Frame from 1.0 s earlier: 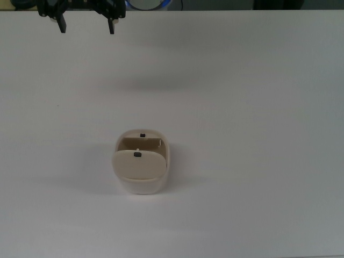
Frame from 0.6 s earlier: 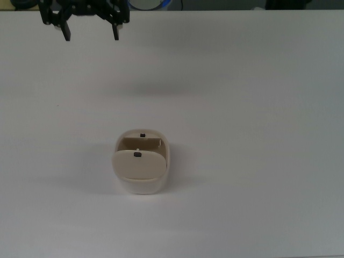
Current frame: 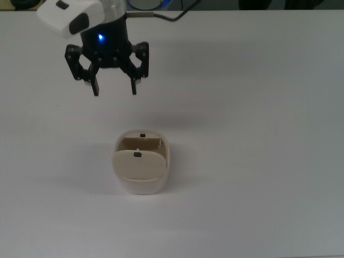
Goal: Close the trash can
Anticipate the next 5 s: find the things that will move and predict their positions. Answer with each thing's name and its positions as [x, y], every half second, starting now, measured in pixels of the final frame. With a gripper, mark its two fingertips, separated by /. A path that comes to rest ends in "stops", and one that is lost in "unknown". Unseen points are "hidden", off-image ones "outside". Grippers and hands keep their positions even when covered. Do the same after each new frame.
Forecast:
beige trash can lid: [139, 164] [139, 164] [139, 164] [139, 162] [140, 158] [141, 155] stops
gripper: [97, 94]/[132, 94] [108, 129]/[118, 129] [120, 154]/[121, 154] [130, 159]/[131, 159] [132, 154]/[132, 154] [133, 146]/[133, 146] [134, 146]/[134, 146] [134, 146]/[134, 146] [135, 147]/[135, 147] [135, 144]/[136, 144] [117, 95]/[131, 95]

